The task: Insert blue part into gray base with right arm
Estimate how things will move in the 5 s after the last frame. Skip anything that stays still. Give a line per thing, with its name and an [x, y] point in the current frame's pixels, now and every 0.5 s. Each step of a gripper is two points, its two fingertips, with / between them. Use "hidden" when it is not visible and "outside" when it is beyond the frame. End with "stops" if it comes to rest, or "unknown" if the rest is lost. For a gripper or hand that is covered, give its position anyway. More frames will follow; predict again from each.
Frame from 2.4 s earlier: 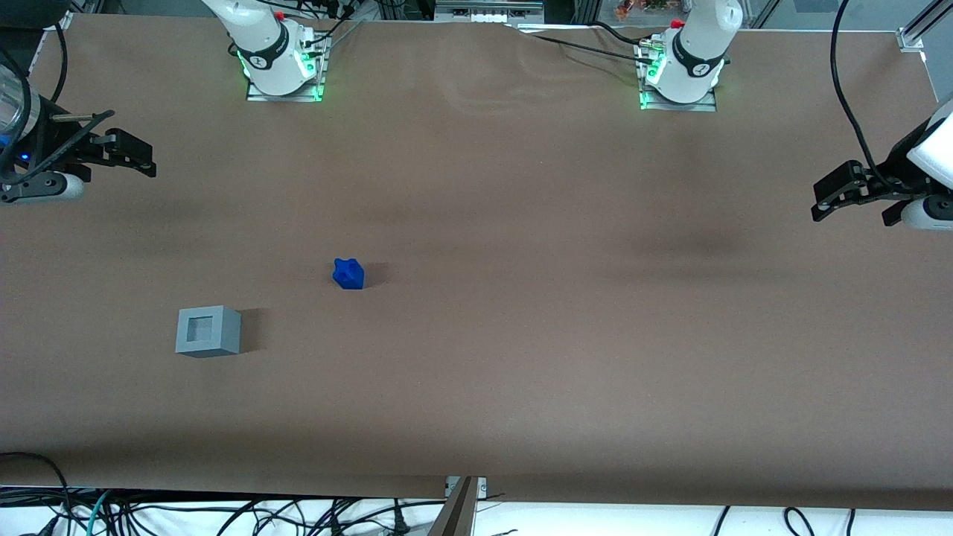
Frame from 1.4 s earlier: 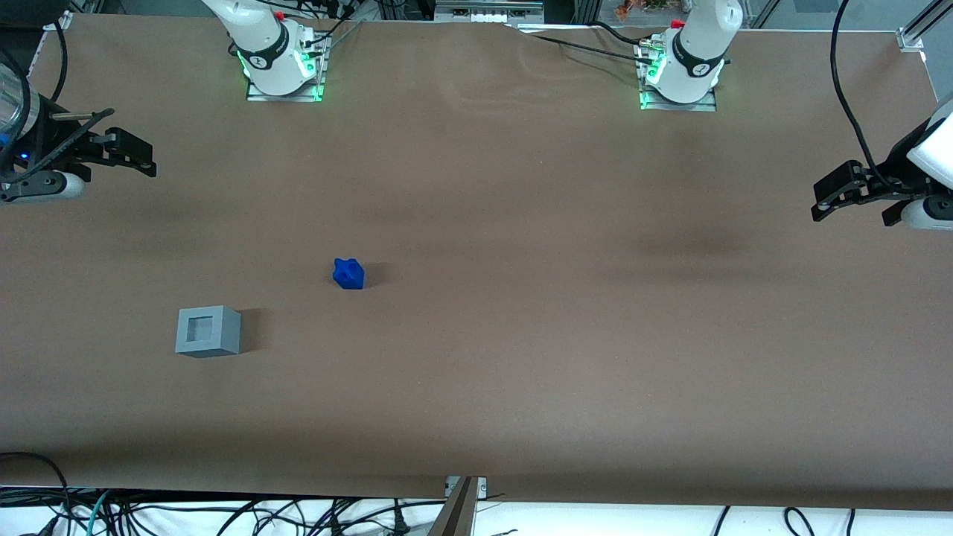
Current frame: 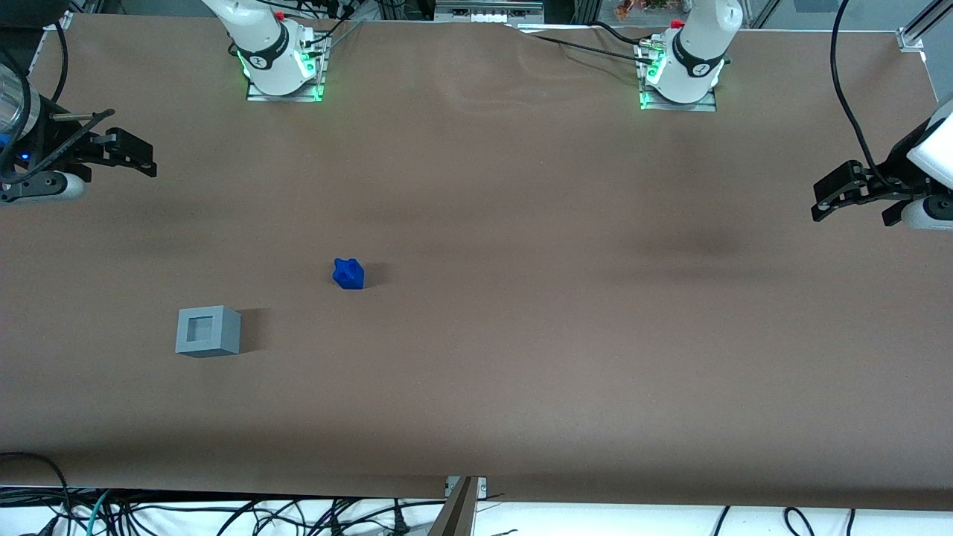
blue part: [348, 274] [348, 274] [348, 274] [348, 274] [348, 274] [348, 274] [348, 274] [348, 274] [348, 275] [303, 287] [224, 298]
gripper: [92, 177]/[151, 171] [93, 177]/[152, 172] [123, 192]/[180, 189] [234, 243]/[280, 248] [302, 265]/[344, 271] [324, 273]/[365, 276] [329, 268]/[368, 271] [329, 269]/[363, 272] [337, 272]/[357, 273] [293, 284]/[315, 285] [206, 298]/[230, 293]

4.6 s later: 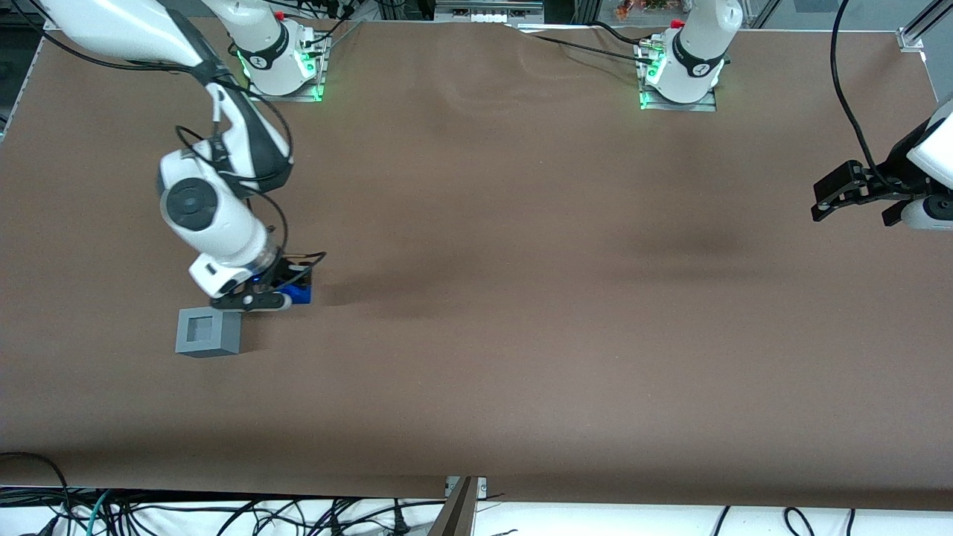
blue part: [295, 289] [213, 300] [192, 306] [190, 315] [183, 323] [183, 326] stops
gripper: [282, 286]/[305, 286] [194, 299]/[218, 294] [172, 307]/[197, 300] [173, 316]/[196, 310] [169, 323]/[192, 318] [169, 325]/[192, 321] [170, 324]/[193, 322] [175, 325]/[197, 324] [177, 330]/[201, 328] [159, 329]/[202, 325] [101, 251]/[158, 244]

